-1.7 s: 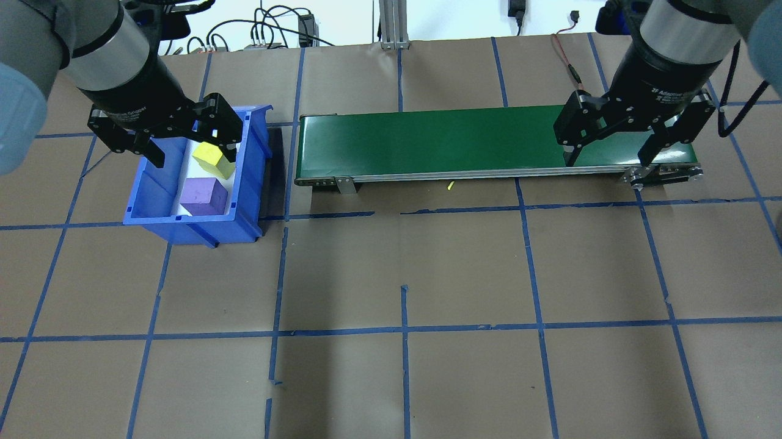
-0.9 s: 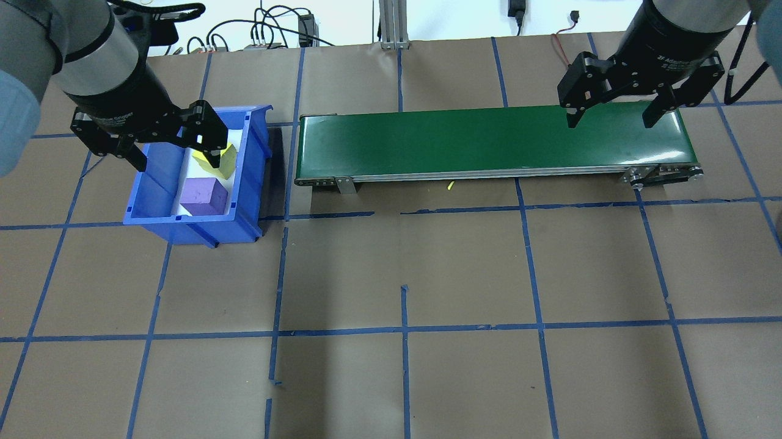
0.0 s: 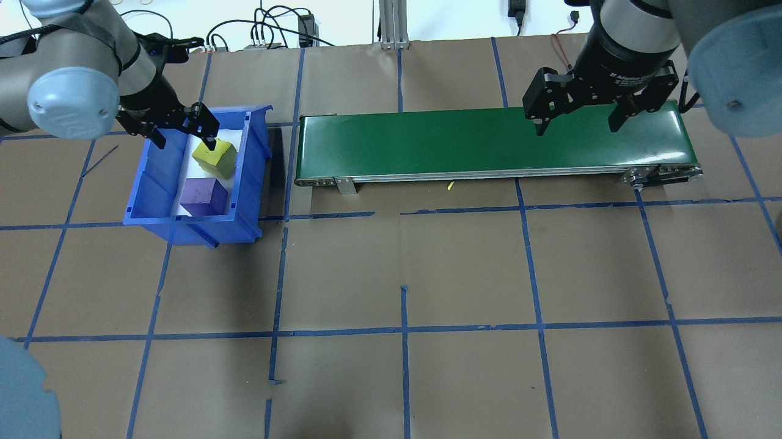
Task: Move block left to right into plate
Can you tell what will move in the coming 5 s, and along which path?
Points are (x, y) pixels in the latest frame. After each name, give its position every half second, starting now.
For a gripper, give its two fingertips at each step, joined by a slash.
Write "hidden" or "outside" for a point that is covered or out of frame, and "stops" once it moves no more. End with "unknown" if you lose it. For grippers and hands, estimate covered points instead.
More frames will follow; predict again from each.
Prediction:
purple block: (203, 196) (203, 196) (202, 194) (199, 186) (182, 150) (227, 111) (281, 112) (319, 121) (331, 131) (343, 135) (359, 134)
robot's left gripper: (163, 144)/(210, 146) (172, 165)/(215, 167) (197, 194)/(219, 193) (198, 191)/(211, 190) (177, 150)/(192, 149) (215, 107)/(231, 107) (284, 105)/(300, 106) (313, 119)/(331, 119) (308, 127)/(352, 127) (303, 118)/(348, 118) (244, 99)/(291, 99)
robot's right gripper: (542, 130)/(611, 127) (536, 114)/(604, 110) (531, 127)/(597, 122) stops

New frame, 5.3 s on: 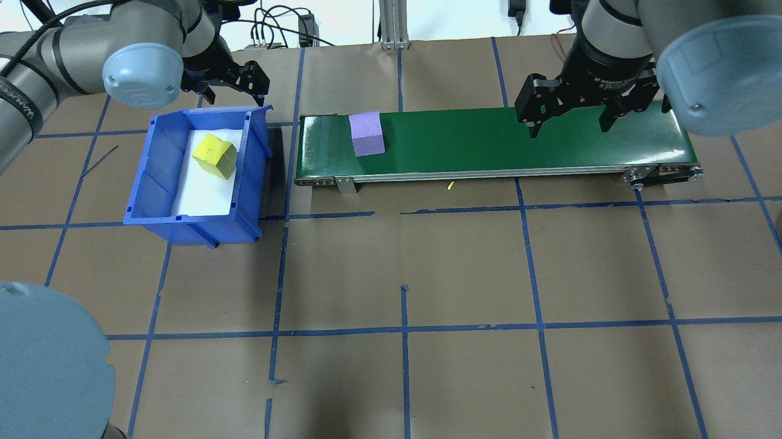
purple block: (367, 133) (383, 133) (399, 133) (415, 132) (431, 131) (448, 130) (465, 129) (481, 129) (497, 128) (513, 128) (529, 127)
yellow block: (215, 156) (215, 156) (215, 156) (215, 156) (212, 150) (206, 129) (232, 116) (290, 121) (320, 138) (334, 139) (350, 138)
robot's left gripper: (214, 100)/(259, 102) (190, 124)/(231, 130) (194, 142)/(233, 148) (203, 153)/(229, 157) (210, 155)/(222, 157) (194, 129)/(208, 130) (221, 114)/(237, 112) (285, 122)/(301, 119) (308, 138)/(331, 133) (307, 140)/(350, 133) (286, 130)/(333, 124)
robot's right gripper: (533, 132)/(600, 127) (534, 133)/(600, 127) (535, 132)/(601, 127) (544, 128)/(611, 124) (628, 106)/(697, 114) (642, 103)/(710, 116) (646, 98)/(715, 111) (649, 101)/(718, 114) (652, 107)/(722, 119) (631, 128)/(694, 140) (616, 139)/(673, 151)

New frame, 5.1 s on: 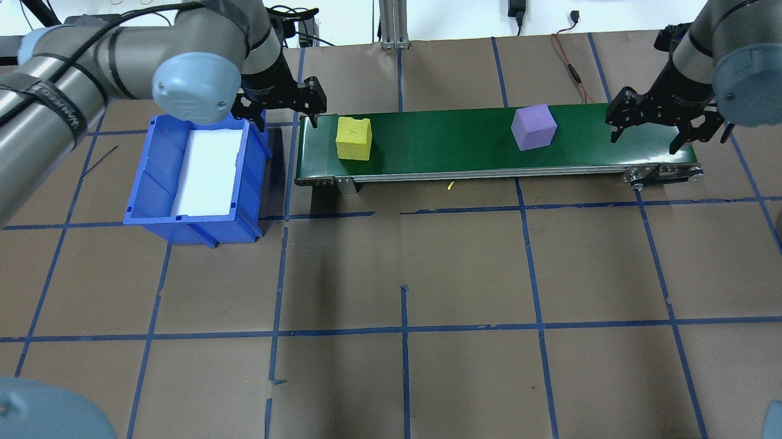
purple block: (534, 127) (549, 127) (565, 126) (580, 126) (598, 126) (609, 125) (666, 119) (776, 144) hidden hidden hidden
yellow block: (354, 138) (369, 138) (385, 137) (399, 136) (415, 135) (431, 134) (448, 134) (464, 133) (479, 133) (494, 132) (511, 131)
robot's left gripper: (266, 128)/(315, 124) (186, 133)/(245, 130) (161, 132)/(227, 133) (165, 133)/(231, 135) (142, 131)/(209, 132) (141, 133)/(208, 134) stops
robot's right gripper: (615, 140)/(670, 151) (614, 128)/(665, 130) (608, 101)/(654, 102) (585, 109)/(625, 111) (581, 123)/(619, 123) (597, 136)/(615, 135) (652, 132)/(669, 131) outside outside outside outside

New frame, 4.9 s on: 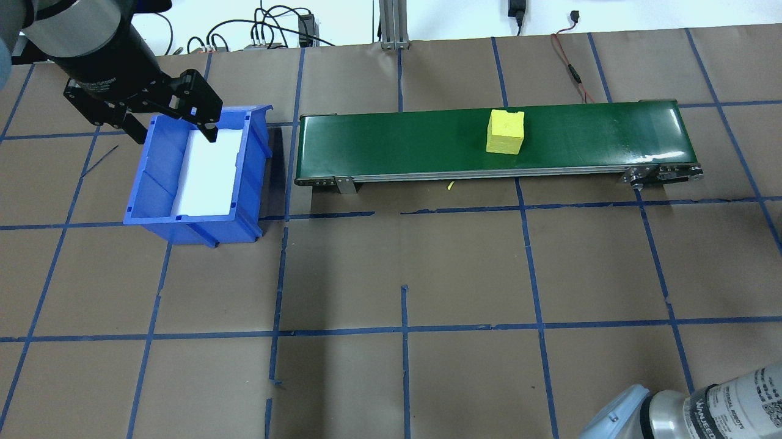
yellow block: (506, 132) (523, 130) (540, 129) (556, 129) (572, 128) (589, 128) (605, 127) (610, 128) (626, 126) (704, 148) (781, 184)
robot's right gripper: outside outside outside (709, 122)/(760, 119) (636, 108)/(685, 112) (599, 110)/(642, 118) (585, 111)/(623, 120) (588, 127)/(615, 133) (613, 127)/(635, 130) (689, 136)/(714, 137) outside

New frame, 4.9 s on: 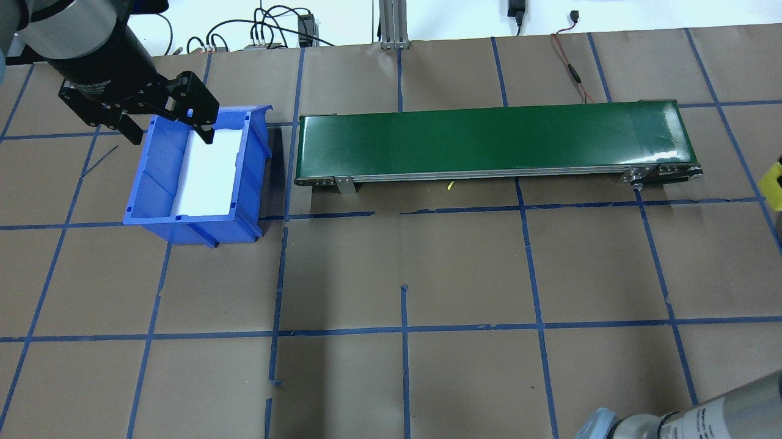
robot's right gripper: outside outside outside outside outside outside outside (701, 108)/(764, 93) (559, 125)/(629, 121) (526, 147)/(601, 144) (522, 138)/(597, 135)

